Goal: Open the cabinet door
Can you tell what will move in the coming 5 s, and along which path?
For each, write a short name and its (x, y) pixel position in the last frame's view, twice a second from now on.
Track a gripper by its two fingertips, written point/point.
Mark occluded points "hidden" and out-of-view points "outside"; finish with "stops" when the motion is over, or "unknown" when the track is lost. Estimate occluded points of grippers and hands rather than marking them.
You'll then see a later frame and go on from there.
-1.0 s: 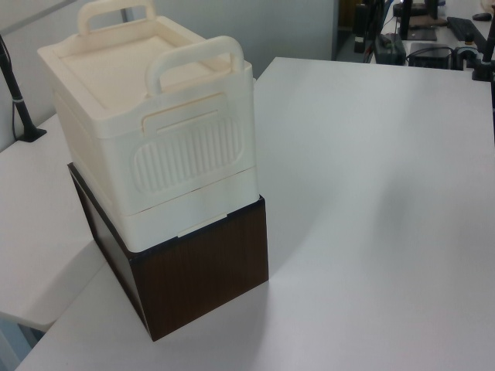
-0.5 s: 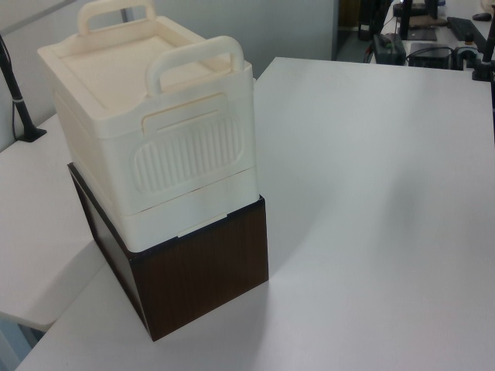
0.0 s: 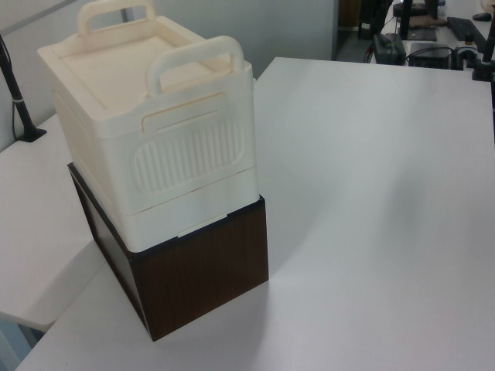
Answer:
gripper: (380, 28)/(366, 40) (380, 28)/(367, 40) (380, 28)/(367, 40) (379, 29)/(366, 40) (377, 35)/(364, 46) (352, 61)/(343, 72) (315, 75)/(319, 87) (273, 101)/(277, 111) (263, 110)/(269, 121) (248, 119)/(253, 128) (245, 123)/(247, 127)

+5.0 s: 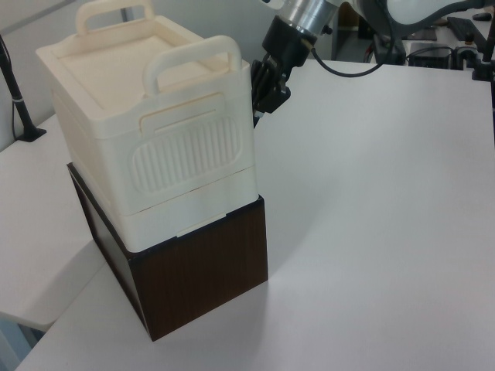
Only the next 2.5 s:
cream plastic cabinet door: hidden (218, 97) (235, 93) (242, 85) (243, 80) (243, 78)
gripper: (245, 123)/(247, 127) (250, 122)/(251, 126) (299, 101)/(301, 104) (330, 58)/(331, 72) (377, 32)/(368, 44) (392, 27)/(378, 40)

